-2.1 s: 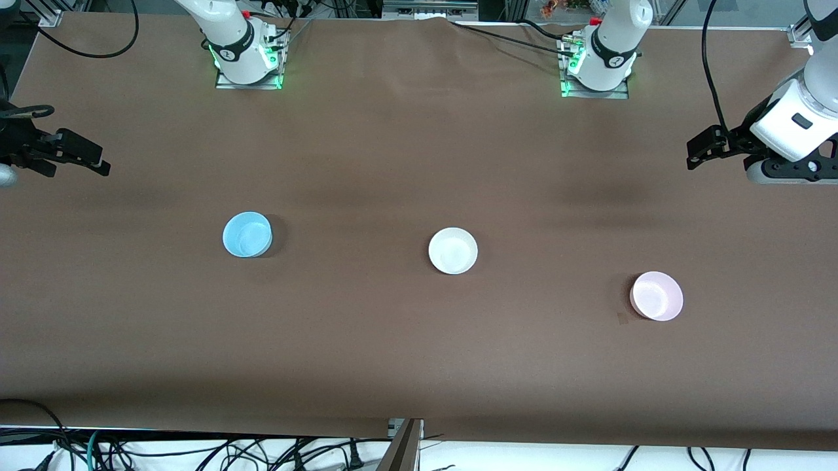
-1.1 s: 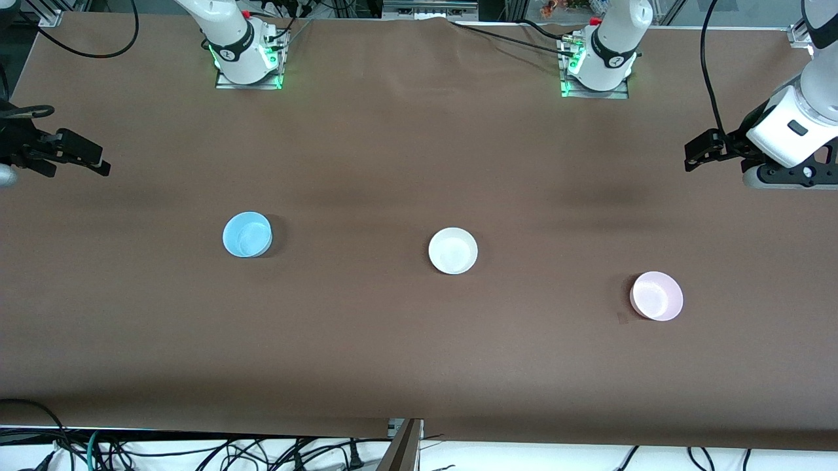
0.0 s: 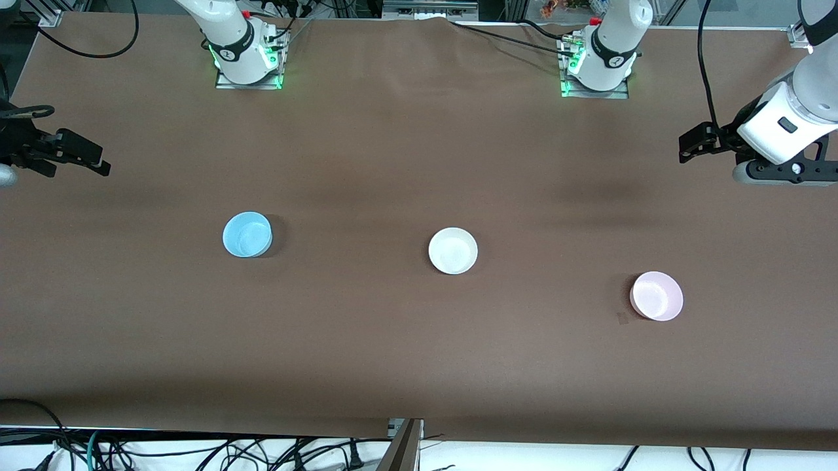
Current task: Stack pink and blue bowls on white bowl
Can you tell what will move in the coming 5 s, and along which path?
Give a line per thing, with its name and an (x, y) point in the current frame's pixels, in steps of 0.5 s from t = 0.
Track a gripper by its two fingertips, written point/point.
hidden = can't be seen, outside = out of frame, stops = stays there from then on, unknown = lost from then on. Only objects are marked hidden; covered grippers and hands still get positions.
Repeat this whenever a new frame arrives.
pink bowl: (656, 296) (656, 296) (656, 296) (656, 296) (656, 296) (656, 296) (656, 296) (656, 296) (653, 296) (641, 293) (586, 279)
robot's left gripper: (683, 157)/(735, 159) (682, 156)/(734, 157) (682, 156)/(734, 157) (685, 156)/(736, 157) (698, 217)/(745, 219) (676, 274)/(717, 278) (662, 283)/(698, 287) (661, 290)/(681, 293) (671, 294)/(672, 294) (665, 298)/(666, 298) (603, 281)/(604, 281)
robot's right gripper: (56, 172)/(106, 171) (56, 172)/(106, 171) (56, 172)/(106, 171) (56, 172)/(106, 171) (52, 172)/(103, 171) (15, 165)/(71, 167) (45, 149)/(96, 149) (70, 142)/(119, 139) (108, 173)/(153, 171) (147, 201)/(187, 199) (174, 231)/(211, 229)

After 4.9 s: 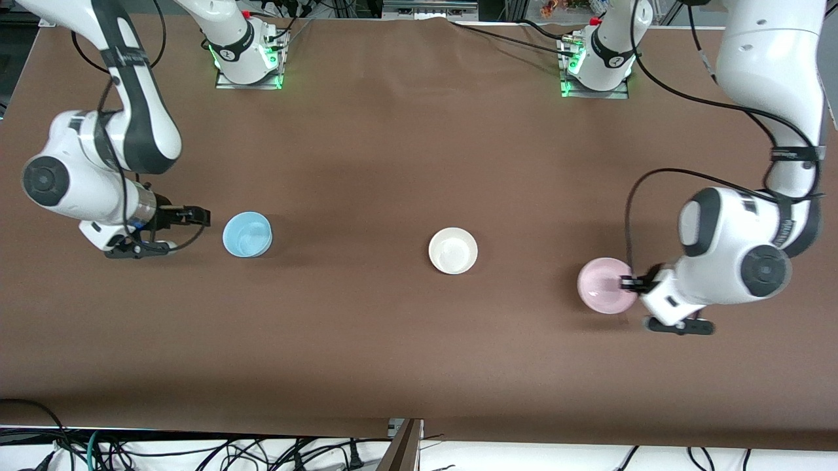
pink bowl: (608, 285) (515, 256) (468, 252) (453, 249) stops
blue bowl: (247, 234) (247, 234) (247, 234) (245, 239) (243, 243) (242, 247) (301, 243) (372, 237) (446, 230) (458, 236) (454, 245)
robot's left gripper: (626, 286)/(628, 286) (538, 259)/(539, 259) (487, 255)/(488, 255) (472, 251)/(473, 251) (471, 249)/(474, 250) (462, 248)/(484, 251) (515, 232)/(555, 236) (588, 185)/(632, 197) (652, 139)/(704, 148) (698, 173)/(750, 175) (698, 172)/(750, 174)
robot's right gripper: (168, 225)/(205, 223) (192, 242)/(227, 239) (205, 245)/(233, 243) (222, 245)/(228, 245) (223, 245)/(224, 245) (218, 248)/(219, 248) (269, 245)/(271, 245) (348, 234)/(349, 234) (433, 223)/(435, 223) (436, 233)/(438, 233) (434, 240)/(435, 241)

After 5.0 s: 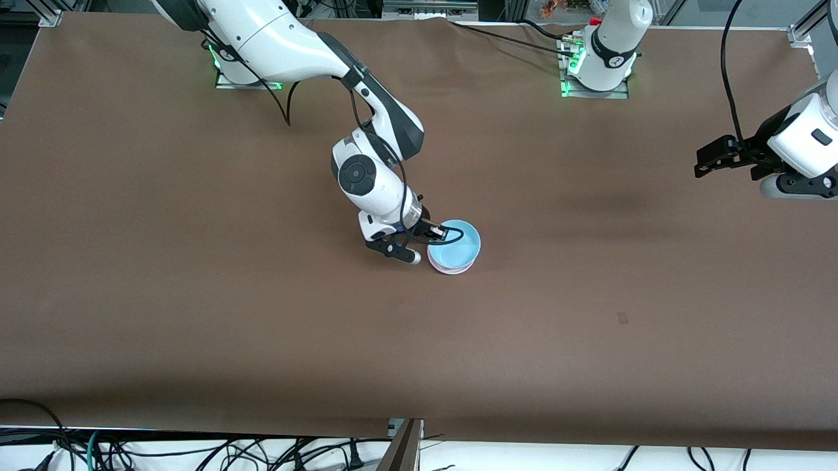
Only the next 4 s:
robot's right gripper: (434, 240)/(435, 240) (434, 243)/(435, 243) (431, 245)/(432, 245) (430, 245)/(432, 245) (428, 245)/(451, 254) (381, 237)/(417, 249) (277, 222)/(320, 230) (200, 217)/(244, 228) (150, 191)/(196, 196)

